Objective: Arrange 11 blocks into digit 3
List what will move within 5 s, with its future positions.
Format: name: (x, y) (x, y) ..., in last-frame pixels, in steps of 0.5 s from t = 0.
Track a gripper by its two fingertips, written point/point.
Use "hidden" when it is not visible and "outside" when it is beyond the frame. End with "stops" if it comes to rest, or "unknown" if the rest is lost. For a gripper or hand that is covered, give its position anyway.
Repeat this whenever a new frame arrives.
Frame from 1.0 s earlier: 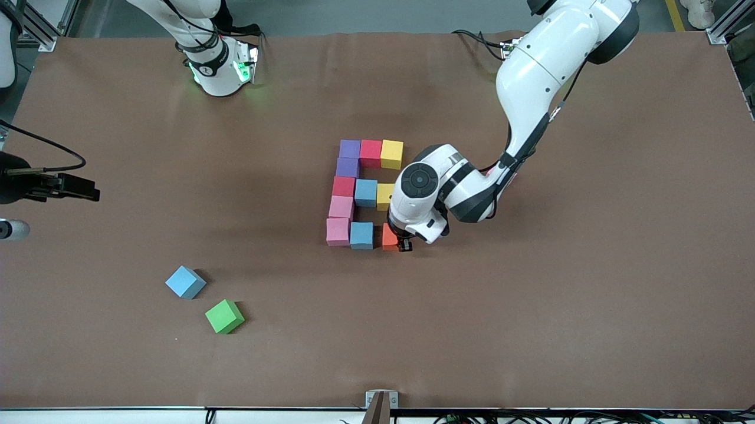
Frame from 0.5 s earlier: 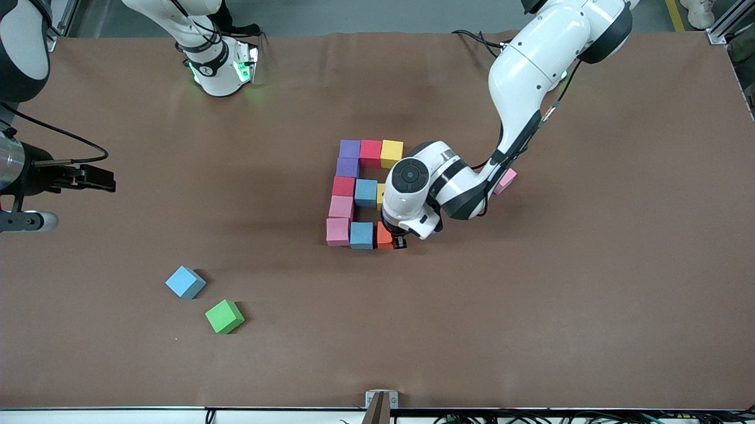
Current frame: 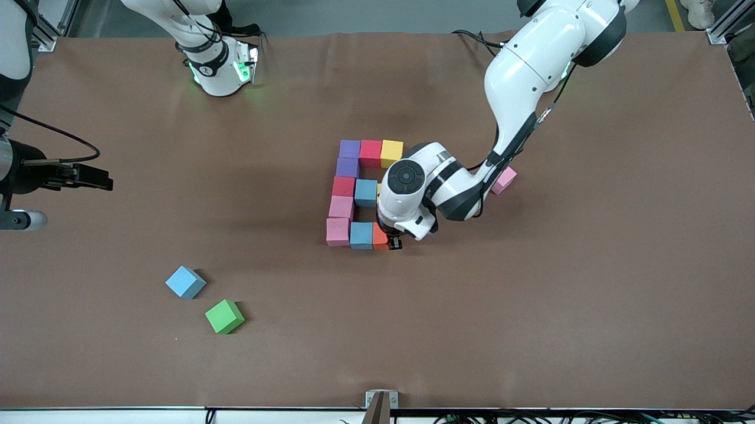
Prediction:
robot's left gripper: (391, 243)/(388, 226) (389, 243)/(386, 227) (389, 245)/(386, 226) (391, 252)/(385, 222) (390, 251)/(386, 221) (421, 261)/(430, 230) (477, 251)/(508, 234) (548, 234)/(589, 230) (620, 203)/(666, 203) (669, 171)/(721, 172) (686, 158)/(740, 160)
robot's right gripper: (64, 185)/(111, 185) (53, 172)/(101, 173) (43, 154)/(92, 154) (31, 138)/(80, 136) (22, 126)/(72, 126) (19, 114)/(69, 112) (23, 113)/(74, 111) (27, 113)/(78, 110) stops

